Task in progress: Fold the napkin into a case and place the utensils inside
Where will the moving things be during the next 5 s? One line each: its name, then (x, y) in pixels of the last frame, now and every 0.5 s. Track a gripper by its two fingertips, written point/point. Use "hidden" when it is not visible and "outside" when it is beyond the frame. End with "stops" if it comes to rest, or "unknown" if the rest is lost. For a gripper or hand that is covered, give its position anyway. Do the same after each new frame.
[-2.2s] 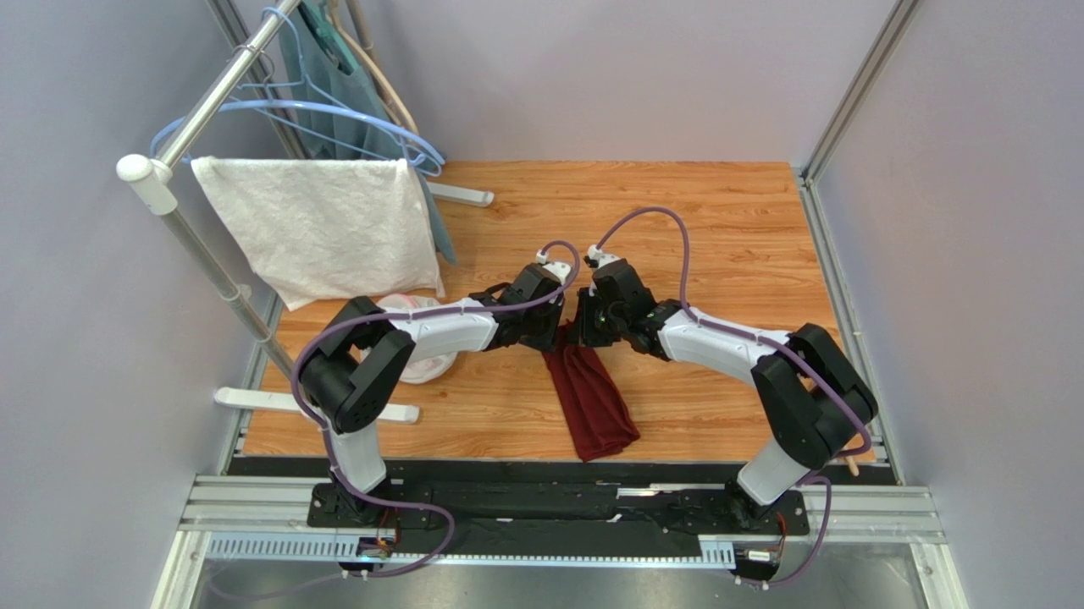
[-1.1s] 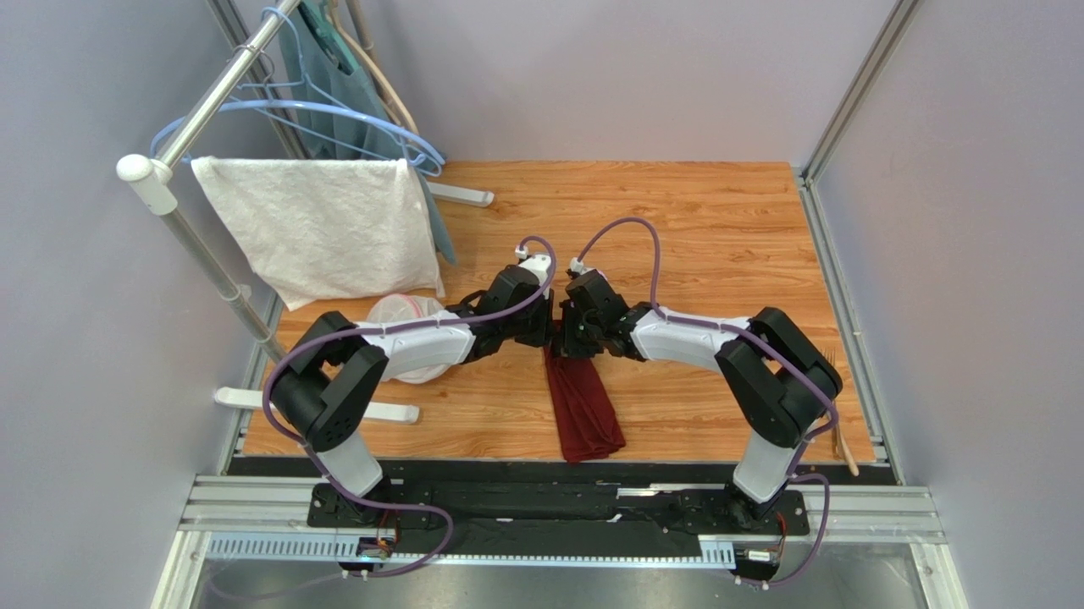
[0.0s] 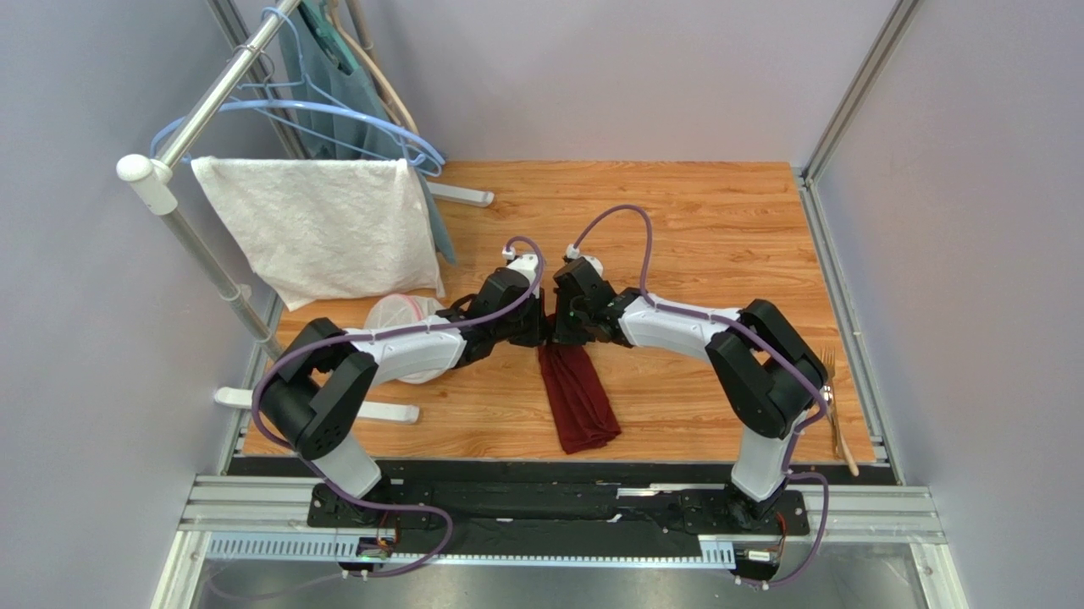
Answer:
robot's left gripper: (551, 332)/(551, 332) (543, 330)/(543, 330) (540, 333)/(540, 333) (541, 334)/(541, 334) (543, 334)/(543, 334) (546, 337)/(546, 337) (542, 339)/(542, 339) (537, 337)/(537, 337) (536, 341)/(536, 341) stops
robot's right gripper: (554, 336)/(554, 336) (546, 334)/(555, 336) (540, 339)/(557, 341) (563, 322)/(564, 322) (556, 336)/(556, 336) (544, 344)/(544, 344) (545, 344)/(545, 344) (526, 340)/(526, 340) (545, 340)/(545, 340) (526, 348)/(526, 348) (535, 344)/(535, 344)

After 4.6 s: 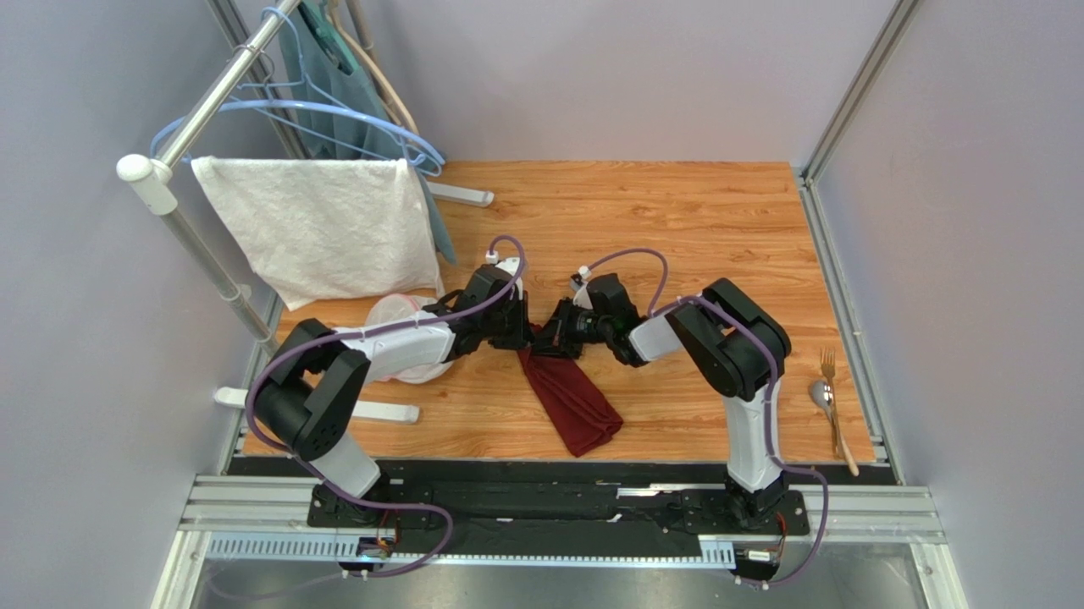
robot's left gripper: (535, 341)/(535, 341) (520, 335)/(538, 337) (510, 374)/(510, 374) (543, 386)/(543, 386) (537, 388)/(543, 389) (537, 407)/(543, 407) (540, 432)/(546, 431) (545, 432)/(550, 431) (552, 433)/(552, 433) (552, 435)/(552, 435) (542, 389)/(542, 389)
robot's right gripper: (523, 348)/(523, 348) (544, 339)/(544, 339) (575, 353)/(575, 353) (589, 403)/(589, 403) (578, 408)/(578, 408) (572, 408)/(589, 408) (562, 435)/(590, 424) (580, 429)/(587, 425) (568, 428)/(568, 428) (563, 435)/(564, 435) (558, 435)/(564, 433)

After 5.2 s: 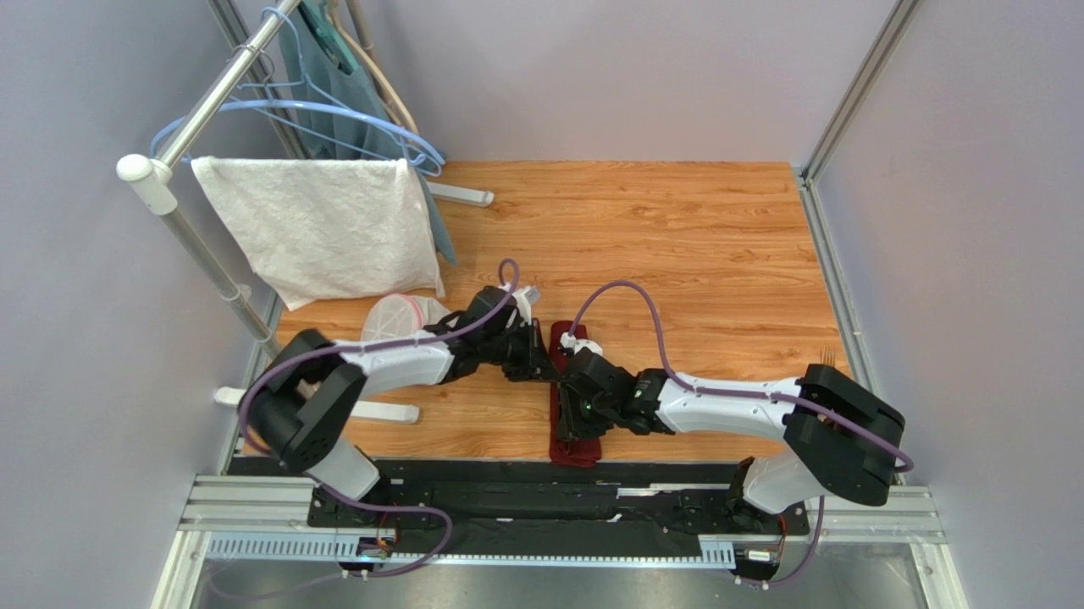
robot's left gripper: (560, 379)/(560, 379) (563, 380)/(563, 380) (563, 380)/(563, 380) (563, 378)/(563, 378) (561, 373)/(561, 373) (556, 325)/(558, 325) stops
robot's right gripper: (558, 434)/(566, 433) (568, 393)/(585, 393) (553, 437)/(554, 437) (553, 431)/(555, 431) (562, 435)/(563, 435) (588, 364)/(588, 364) (569, 339)/(569, 339) (568, 337)/(568, 337) (569, 337)/(569, 337) (567, 335)/(567, 335) (563, 330)/(563, 330)

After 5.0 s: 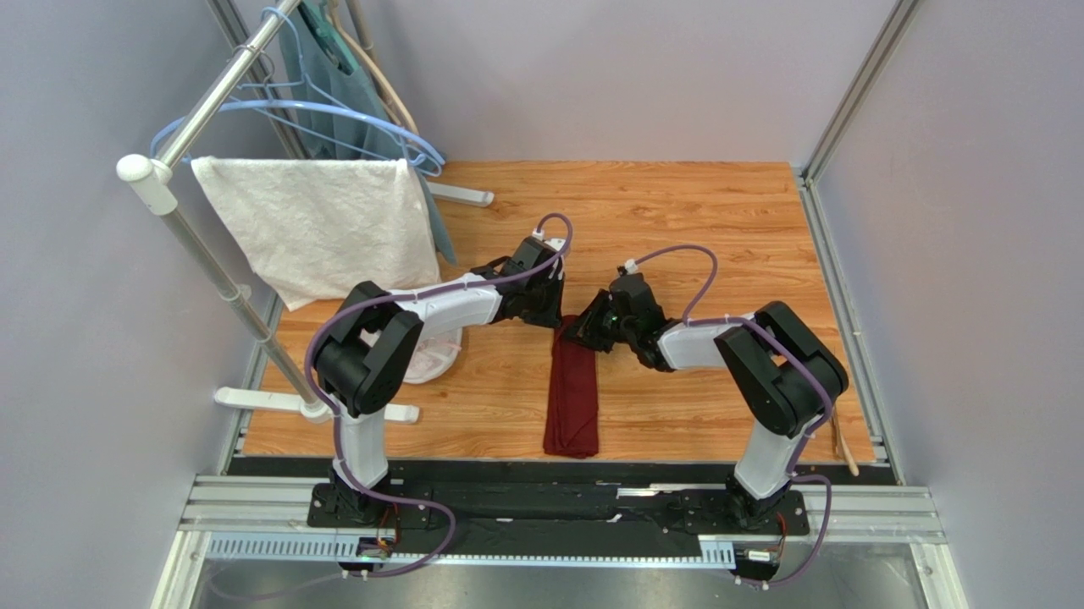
dark red napkin: (572, 387) (567, 382) (569, 383) (569, 384) (569, 384) (569, 383) (569, 382) (567, 381) (564, 379) (531, 373) (552, 358)
robot's left gripper: (560, 323)/(561, 323) (558, 320)/(560, 320) (564, 323)/(564, 323) (564, 332)/(564, 332) (489, 296)/(494, 295) (458, 321)/(463, 319) (459, 325)/(463, 324) (458, 326)/(463, 325) (458, 327)/(463, 326) (468, 338)/(472, 338) (493, 348)/(495, 348)
robot's right gripper: (563, 330)/(563, 330) (556, 327)/(556, 327) (568, 336)/(568, 336) (580, 362)/(591, 364) (547, 367)/(583, 362) (536, 387)/(567, 380) (542, 408)/(571, 400) (549, 407)/(561, 404) (555, 399)/(555, 399) (550, 374)/(550, 374) (570, 370)/(570, 370)

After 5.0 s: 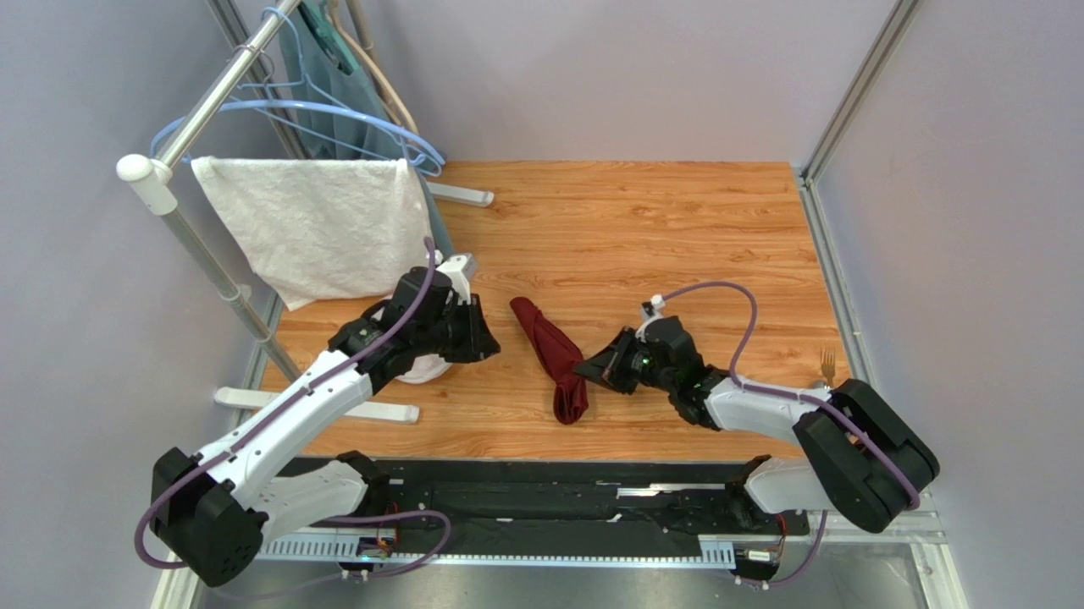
dark red napkin: (554, 357) (584, 356) (601, 355) (602, 356) (604, 360) stops
gold fork: (832, 399) (832, 399) (832, 399) (832, 399) (832, 399) (832, 399) hidden (832, 399) (832, 399) hidden (769, 350)
silver spoon with pale handle: (835, 425) hidden (835, 425) (835, 425) (835, 425) (835, 425) hidden (835, 425) (835, 425) (832, 422) (782, 376)
robot's left gripper: (496, 348)/(498, 348) (543, 363)/(544, 363) (571, 358)/(572, 358) (593, 306)/(593, 306) (600, 312)/(601, 312) (610, 314)/(610, 314) (610, 290)/(621, 291) (628, 355)/(637, 359) (627, 366)/(634, 370) (634, 370)/(641, 373) (633, 371)/(644, 375)
robot's right gripper: (576, 369)/(576, 369) (606, 369)/(608, 372) (631, 351)/(648, 359) (625, 402)/(628, 403) (630, 411)/(631, 411) (612, 414)/(613, 414) (648, 352)/(677, 363) (821, 341)/(851, 386) (828, 373)/(852, 414) (814, 372)/(830, 395) (779, 341)/(779, 341)

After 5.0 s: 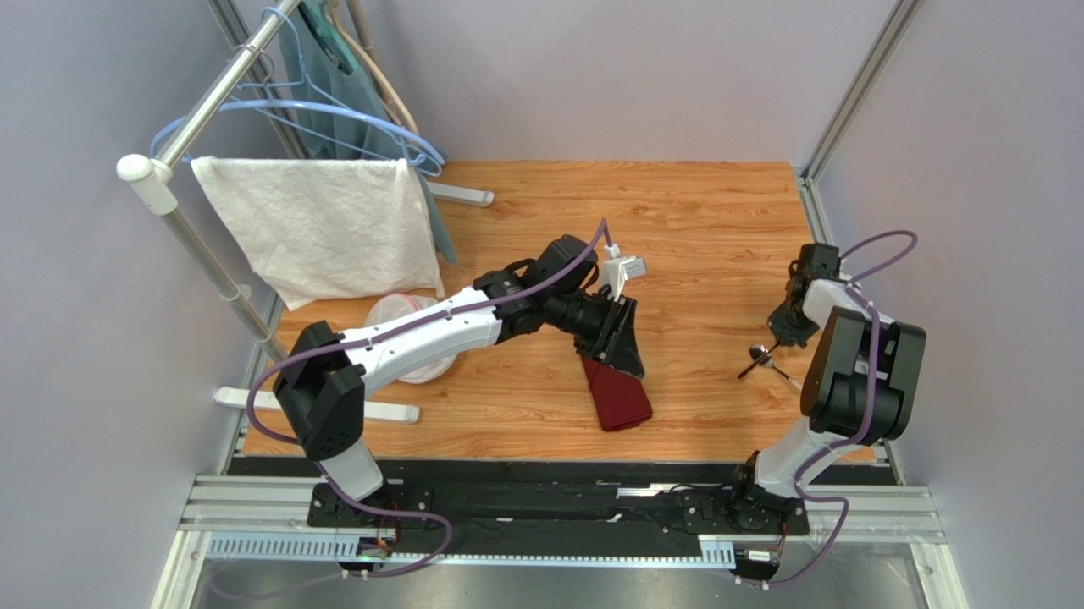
gold fork: (769, 350) (717, 329) (665, 339) (629, 346) (585, 367) (575, 369) (569, 373) (562, 380) (561, 378) (562, 374) (569, 362)
robot's left gripper: (634, 371)/(643, 375) (645, 353)/(660, 358) (663, 363)/(670, 365) (609, 375)/(609, 375) (559, 403)/(559, 403) (553, 404)/(553, 404) (545, 405)/(545, 405) (538, 403)/(538, 403) (531, 399)/(531, 399) (528, 396)/(528, 396) (539, 384)/(539, 384)
robot's right gripper: (783, 341)/(783, 341) (732, 316)/(732, 316) (680, 324)/(680, 324) (665, 291)/(690, 296) (627, 310)/(630, 294) (622, 334)/(623, 319) (614, 341)/(614, 341) (609, 361)/(610, 355) (604, 371)/(605, 363) (602, 376)/(602, 376) (607, 377)/(613, 357)

